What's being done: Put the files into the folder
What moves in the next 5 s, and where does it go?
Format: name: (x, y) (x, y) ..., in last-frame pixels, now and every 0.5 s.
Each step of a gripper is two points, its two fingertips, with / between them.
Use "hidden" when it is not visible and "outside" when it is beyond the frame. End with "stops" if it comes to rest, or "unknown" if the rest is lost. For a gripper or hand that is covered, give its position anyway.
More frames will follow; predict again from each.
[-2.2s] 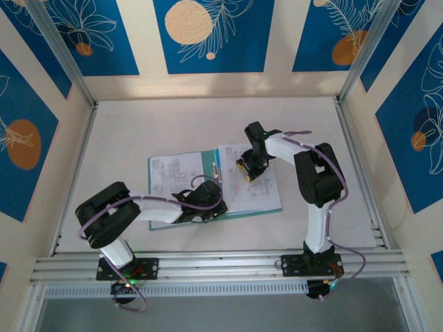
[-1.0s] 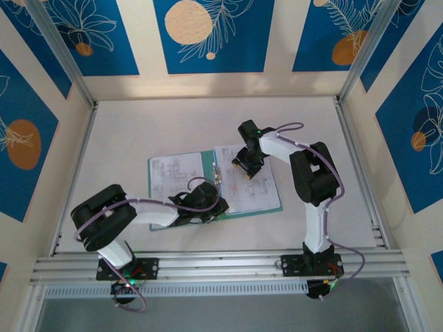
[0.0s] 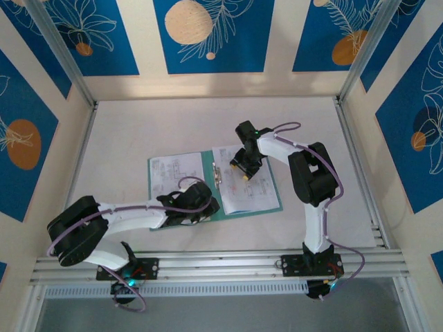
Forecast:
robot's left gripper: (211, 210)/(217, 207) (214, 207)/(221, 203) (212, 208)/(219, 205) (212, 208)/(219, 204) (212, 208)/(219, 204) (211, 208)/(217, 205) (196, 218)/(201, 215) (190, 220)/(195, 218) (190, 221)/(195, 218) (189, 220)/(193, 218) (183, 217)/(187, 215)
robot's right gripper: (236, 169)/(245, 176) (238, 169)/(247, 176) (236, 170)/(245, 177) (236, 170)/(246, 178) (237, 168)/(247, 177) (234, 167)/(242, 173) (233, 187)/(238, 191) (231, 188)/(236, 191) (231, 185)/(237, 189) (226, 170)/(230, 173) (215, 158)/(216, 158)

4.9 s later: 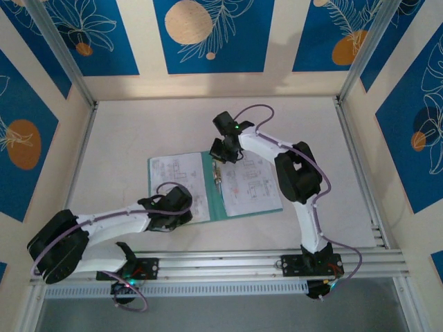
robot's right gripper: (216, 160)/(217, 160) (215, 160)/(215, 160) (214, 159)/(214, 160) (214, 160)/(215, 160) (214, 168)/(214, 168) (215, 154)/(216, 154) (216, 160)/(217, 160) (215, 160)/(215, 160) (213, 161)/(214, 161) (212, 166)/(212, 166) (216, 176)/(216, 176)

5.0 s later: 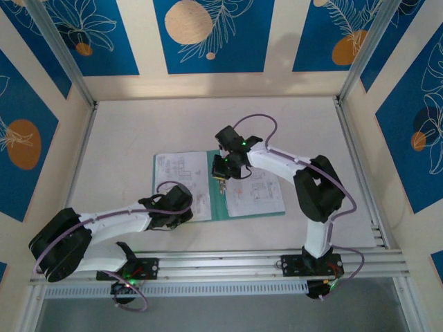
green folder with metal clip: (217, 185) (220, 181) (228, 176) stops
white printed paper sheets: (252, 181) (255, 176) (261, 166) stops
robot's left gripper: (185, 215)/(188, 213) (191, 213)/(194, 211) (213, 212)/(215, 210) stops
robot's right gripper: (216, 176)/(216, 176) (233, 175)/(235, 176) (241, 177)/(245, 182) (238, 170)/(240, 175) (235, 168)/(237, 172) (236, 169)/(237, 171) (238, 173)/(238, 173) (241, 179)/(241, 180) stops

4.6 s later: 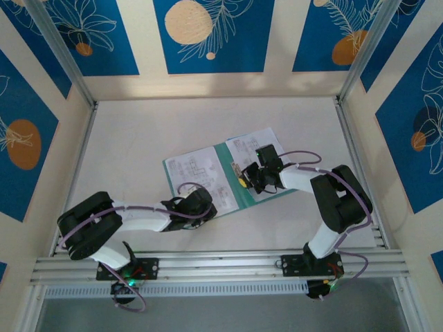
green folder with metal clip: (229, 175) (229, 175) (229, 175) (228, 176) (228, 176) (227, 176) (230, 180) (236, 186) stops
white printed paper sheets: (261, 164) (261, 164) (261, 164) (260, 165) (260, 165) (260, 166) (264, 175) (271, 189) (271, 182) stops
robot's left gripper: (211, 213)/(214, 211) (211, 213)/(213, 212) (211, 213)/(213, 211) (210, 213)/(212, 212) (209, 213)/(212, 212) (208, 213)/(210, 212) (201, 212)/(203, 210) (194, 209)/(196, 208) (200, 214)/(202, 213) (187, 209)/(195, 205) (162, 207)/(174, 200)
robot's right gripper: (242, 181)/(242, 181) (243, 181)/(243, 182) (242, 182)/(242, 183) (240, 181)/(240, 182) (245, 187)/(245, 188) (238, 187)/(240, 188) (237, 196)/(239, 197) (236, 203)/(237, 204) (240, 200)/(241, 201) (239, 196)/(242, 198) (242, 207)/(244, 207)

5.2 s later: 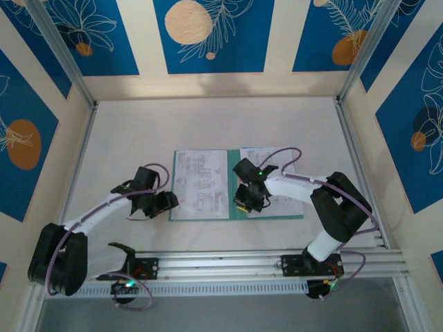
green folder with metal clip: (236, 184) (236, 183) (235, 183) (235, 183) (235, 183) (235, 183) (236, 182) (229, 180) (213, 179) (214, 184) (227, 187)
white printed paper sheets: (271, 182) (271, 182) (271, 182) (271, 182) (271, 182) (271, 182) (272, 184) (264, 184) (245, 186) (235, 191) (235, 191)
robot's left gripper: (164, 210)/(175, 204) (167, 211)/(178, 206) (166, 220)/(177, 215) (167, 220)/(177, 214) (169, 219)/(175, 215) (170, 218)/(174, 215) (180, 203)/(184, 201) (183, 199)/(183, 199) (159, 192)/(159, 192) (180, 195)/(180, 195) (225, 212)/(231, 215)
robot's right gripper: (241, 207)/(243, 208) (240, 207)/(241, 208) (240, 207)/(241, 208) (240, 207)/(241, 208) (240, 207)/(241, 208) (240, 207)/(241, 208) (239, 207)/(241, 207) (236, 204)/(240, 206) (233, 179)/(239, 183) (249, 192)/(252, 193) (249, 184)/(255, 188)

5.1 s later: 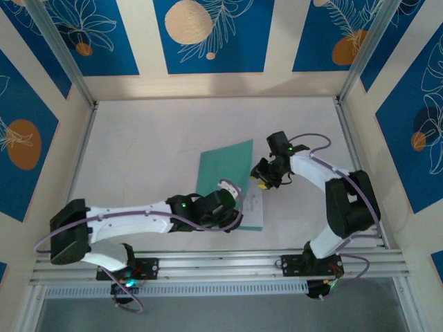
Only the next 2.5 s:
robot's left gripper: (231, 212)/(239, 217) (247, 218)/(259, 223) (205, 182)/(226, 181) (134, 175)/(162, 174) (117, 172)/(143, 169) (128, 164)/(152, 164)
robot's right gripper: (253, 178)/(259, 184) (278, 170)/(288, 179) (279, 159)/(302, 170) (286, 170)/(310, 172) (283, 159)/(306, 160) (283, 151)/(306, 152)

